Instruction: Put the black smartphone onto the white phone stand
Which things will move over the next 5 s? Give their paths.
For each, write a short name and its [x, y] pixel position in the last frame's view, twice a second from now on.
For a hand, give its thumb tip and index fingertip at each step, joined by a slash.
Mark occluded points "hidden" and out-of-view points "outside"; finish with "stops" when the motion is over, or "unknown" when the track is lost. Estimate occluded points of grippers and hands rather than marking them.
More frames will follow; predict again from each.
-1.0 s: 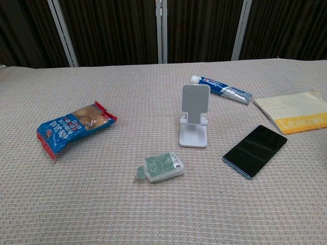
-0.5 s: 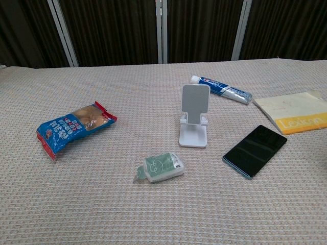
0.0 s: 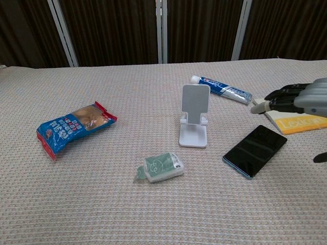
black smartphone: [255, 151] [255, 151] [255, 151] [256, 150] [254, 123] [225, 68] [191, 61] [191, 73] [201, 83] [204, 87] [201, 88]
silver five-fingered robot hand: [314, 160]/[252, 111] [276, 157]/[223, 128] [270, 161]/[227, 136] [269, 160]/[231, 139] [268, 134]/[228, 116] [239, 77]/[197, 67] [207, 80]/[164, 82] [206, 95]/[167, 101] [215, 105]/[179, 111] [219, 110]/[183, 114] [217, 107]/[171, 103]

